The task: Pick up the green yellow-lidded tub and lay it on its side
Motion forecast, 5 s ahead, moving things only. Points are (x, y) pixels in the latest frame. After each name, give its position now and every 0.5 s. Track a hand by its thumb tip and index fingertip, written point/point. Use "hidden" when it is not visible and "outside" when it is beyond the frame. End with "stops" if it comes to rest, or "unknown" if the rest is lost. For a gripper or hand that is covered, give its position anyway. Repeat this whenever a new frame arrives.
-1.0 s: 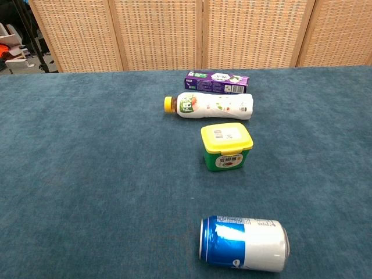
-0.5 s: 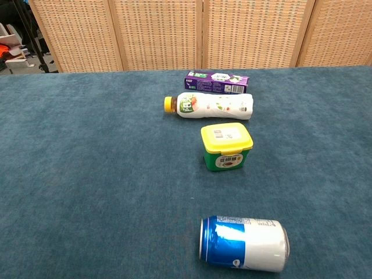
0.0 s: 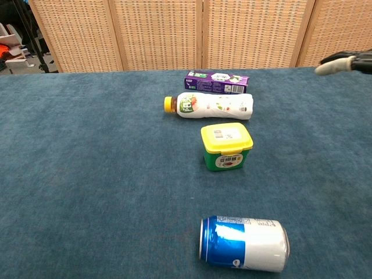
green tub with yellow lid: (226, 146) (226, 146) (226, 147) (229, 145) (238, 132) (335, 130) (341, 156) (341, 163) (341, 163) (341, 162) (335, 158)
five-fingered robot hand: (371, 134)/(316, 71) (267, 166)/(215, 110) (232, 166)/(191, 118) (232, 163)/(205, 128) (238, 151)/(217, 115) (338, 148)/(307, 113) (350, 173)/(318, 138) (357, 183)/(306, 137) (345, 181)/(287, 128) (337, 180)/(301, 144) (327, 175)/(305, 147)

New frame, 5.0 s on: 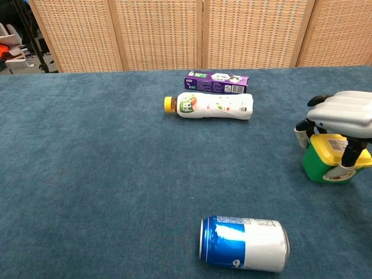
green tub with yellow lid: (335, 158) (317, 135) (321, 137) (316, 146) (325, 148) (329, 150) (330, 151) (328, 150) (317, 143) (298, 131) (298, 142)
five-fingered robot hand: (327, 175)/(305, 147) (310, 148)/(294, 117) (317, 142)/(309, 115) (320, 143)/(303, 95) (333, 139)/(308, 74) (334, 158)/(290, 96) (327, 167)/(278, 114) (323, 165)/(291, 131) (312, 155)/(295, 127) (294, 136)/(286, 108) (295, 146)/(289, 118)

